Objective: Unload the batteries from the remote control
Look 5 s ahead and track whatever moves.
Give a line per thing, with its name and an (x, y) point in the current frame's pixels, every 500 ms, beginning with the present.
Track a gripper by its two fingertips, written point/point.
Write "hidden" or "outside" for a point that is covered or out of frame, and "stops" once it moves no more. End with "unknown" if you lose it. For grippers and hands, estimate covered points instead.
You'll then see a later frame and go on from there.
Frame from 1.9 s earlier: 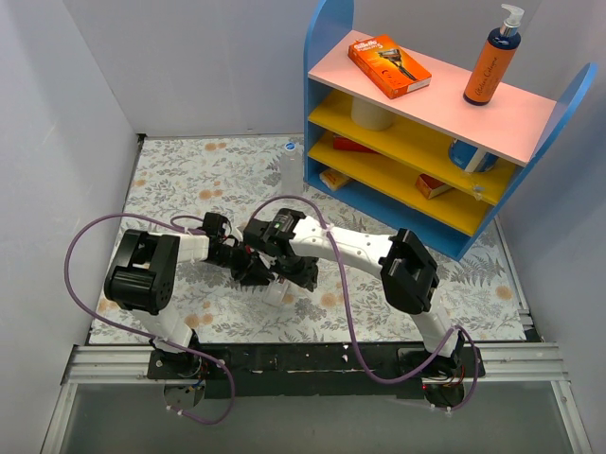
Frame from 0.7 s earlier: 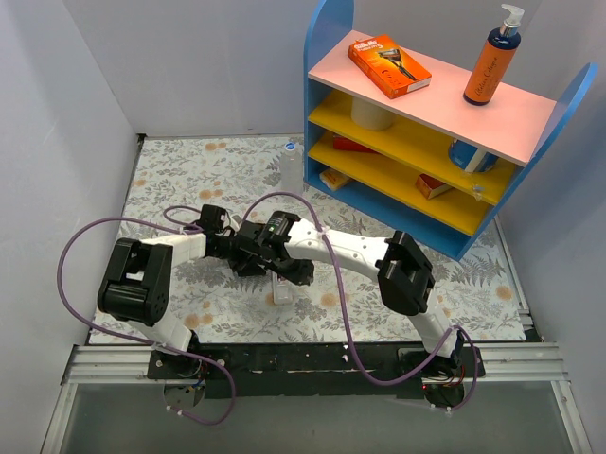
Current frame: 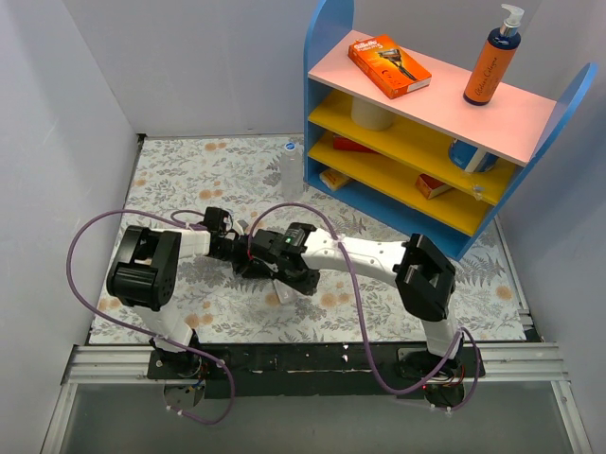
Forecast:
robot's right gripper: (311, 291)/(312, 291) (312, 291)/(313, 291) (313, 292)/(313, 292) (315, 279)/(316, 279) (311, 293)/(311, 293) (310, 307)/(310, 307) (313, 307)/(313, 307) (322, 301)/(322, 301) (309, 295)/(309, 295) stops

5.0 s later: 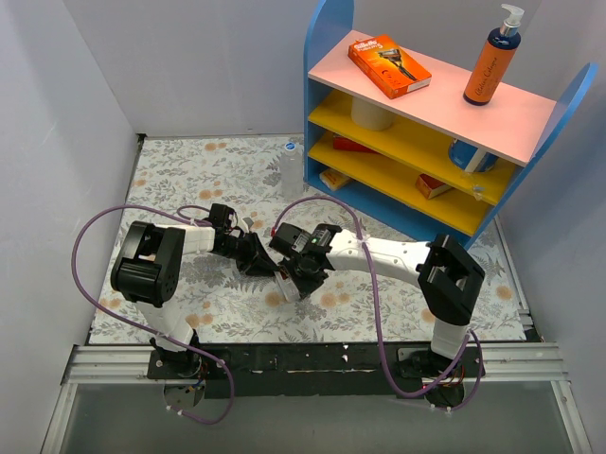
small dark battery: (283, 272) (285, 272) (342, 285) hidden hidden hidden hidden (378, 299) stops
robot's left gripper: (274, 273)/(278, 269) (276, 273)/(279, 269) (275, 269)/(278, 266) (275, 268)/(276, 267) (274, 269)/(276, 268) (274, 268)/(276, 267) (274, 266)/(275, 266) (264, 254)/(285, 245) (254, 244)/(279, 238) (250, 245)/(275, 238) (251, 226)/(274, 220)
robot's right gripper: (305, 294)/(306, 294) (307, 292)/(307, 292) (323, 290)/(324, 290) (407, 319)/(407, 319) (399, 316)/(400, 316) (384, 305)/(385, 305) (383, 297)/(383, 297) (352, 288)/(353, 288) (345, 290)/(349, 290) (345, 288)/(354, 287) (341, 258)/(373, 251)

